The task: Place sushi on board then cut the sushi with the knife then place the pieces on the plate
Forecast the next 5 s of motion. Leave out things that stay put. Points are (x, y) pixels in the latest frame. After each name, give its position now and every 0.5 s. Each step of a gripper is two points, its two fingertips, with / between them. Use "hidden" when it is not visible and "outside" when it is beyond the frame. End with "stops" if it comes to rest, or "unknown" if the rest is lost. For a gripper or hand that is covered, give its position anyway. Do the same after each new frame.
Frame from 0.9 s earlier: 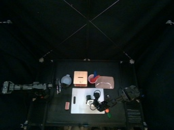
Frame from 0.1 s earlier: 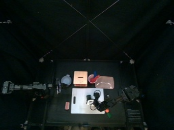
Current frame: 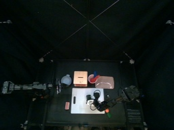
right gripper: (87, 101)/(91, 99) (86, 102)/(91, 98) (84, 98)/(88, 95) (82, 97)/(84, 93) (82, 95)/(83, 89) (88, 85)/(90, 79) (94, 80)/(94, 76) (97, 79)/(95, 75) (98, 77)/(95, 74) (99, 76)/(95, 73) (98, 77)/(94, 75)

